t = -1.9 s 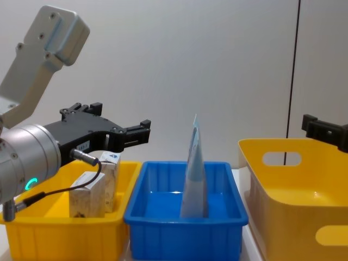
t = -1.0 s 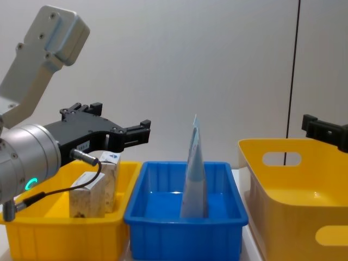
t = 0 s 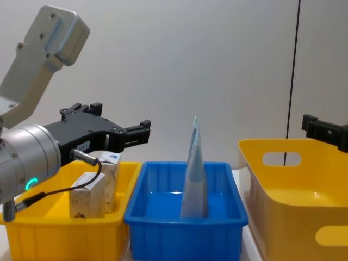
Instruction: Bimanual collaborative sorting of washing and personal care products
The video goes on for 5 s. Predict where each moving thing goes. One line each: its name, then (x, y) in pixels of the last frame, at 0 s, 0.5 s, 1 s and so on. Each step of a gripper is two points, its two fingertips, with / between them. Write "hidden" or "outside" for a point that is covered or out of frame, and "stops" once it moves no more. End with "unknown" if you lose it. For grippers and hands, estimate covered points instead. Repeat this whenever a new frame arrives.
white floral-patterned box: (87, 203) (87, 203) (87, 203) (87, 203) (87, 203) (86, 203) (85, 203) (83, 203) (83, 198) (83, 189) (84, 180)
left gripper: (146, 126)/(97, 108) (135, 145)/(87, 128) (124, 164)/(76, 148) (115, 177)/(68, 162) (109, 184)/(64, 170) (104, 189)/(65, 176) (100, 192)/(68, 182) (95, 195)/(71, 188) (94, 191)/(73, 184) (95, 181)/(72, 173) (96, 171)/(72, 162)

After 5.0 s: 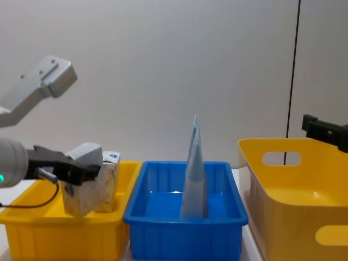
white floral-patterned box: (84, 180) (93, 145) (110, 120) (137, 106) (171, 101) (191, 100) (200, 101) (208, 102) (212, 116) (212, 140) (211, 150)
left gripper: (96, 171)/(72, 162) (104, 137)/(80, 125) (121, 112)/(96, 97) (147, 98)/(123, 81) (180, 92)/(157, 73) (200, 91)/(177, 72) (209, 92)/(186, 73) (217, 92)/(195, 74) (221, 108)/(200, 85) (223, 132)/(205, 103) (223, 142)/(206, 110)

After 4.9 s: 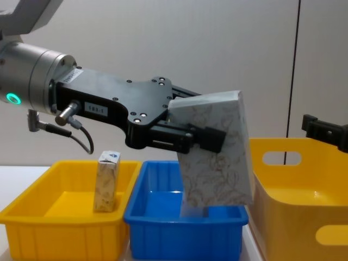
right gripper: (305, 122)/(347, 117) (302, 123)/(347, 118) (294, 131)/(333, 122) (286, 139)/(319, 125) (299, 166)/(311, 140) (316, 198)/(306, 158) (308, 199)/(294, 155) (282, 179)/(279, 139) (262, 173)/(267, 136) (246, 177)/(255, 142) (230, 182)/(244, 148)

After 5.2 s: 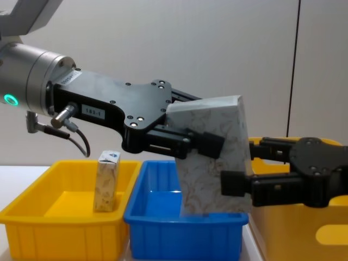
white floral-patterned box: (210, 155) (210, 155) (210, 155) (211, 156) (211, 156) (218, 151) (239, 136) (264, 119) (284, 105) (296, 106) (308, 108)
left gripper: (222, 147)/(206, 114) (222, 147)/(206, 114) (222, 147)/(206, 114) (221, 148)/(207, 114) (219, 157)/(214, 110) (212, 154)/(213, 104) (199, 133)/(197, 93) (193, 119)/(185, 84) (193, 117)/(183, 85) (196, 117)/(185, 87) (198, 117)/(188, 88)
right gripper: (223, 183)/(239, 150) (213, 188)/(231, 155) (210, 186)/(227, 161) (210, 184)/(226, 164) (210, 184)/(226, 165) (216, 178)/(232, 160) (234, 161)/(249, 146) (254, 141)/(270, 131) (271, 124)/(289, 117) (284, 124)/(304, 118) (296, 123)/(318, 119)

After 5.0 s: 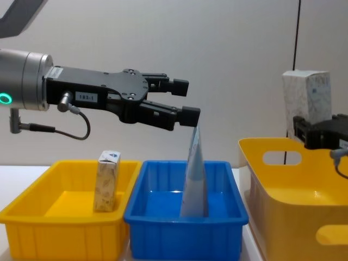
white floral-patterned box: (308, 108) (307, 117) (296, 152) (279, 199) stops
left gripper: (198, 117)/(188, 88) (200, 117)/(189, 88) (200, 117)/(189, 89) (200, 117)/(189, 89) (200, 117)/(188, 88) (197, 113)/(183, 86) (192, 108)/(174, 84) (189, 106)/(169, 84) stops
right gripper: (296, 123)/(318, 119) (296, 134)/(318, 130) (290, 139)/(323, 132) (283, 141)/(334, 130) (280, 141)/(334, 130) (271, 140)/(324, 129) (259, 140)/(312, 129) (245, 143)/(294, 132) (230, 145)/(275, 132) (220, 150)/(264, 135) (206, 159)/(252, 145)

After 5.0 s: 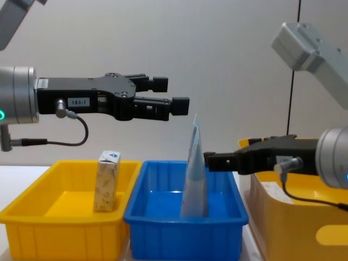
white and light blue tube: (194, 180) (194, 180) (194, 180) (194, 180) (194, 180) (194, 180) (195, 180) (196, 180) (206, 162) (223, 132) (240, 104)
right gripper: (206, 159)/(252, 145) (194, 163)/(240, 148) (183, 166)/(231, 152) (178, 168)/(224, 154) (174, 170)/(217, 156) (174, 171)/(211, 158) (179, 171)/(204, 161) (185, 171)/(197, 164) (199, 151)/(207, 146) (219, 118)/(227, 114) (239, 87)/(247, 83)

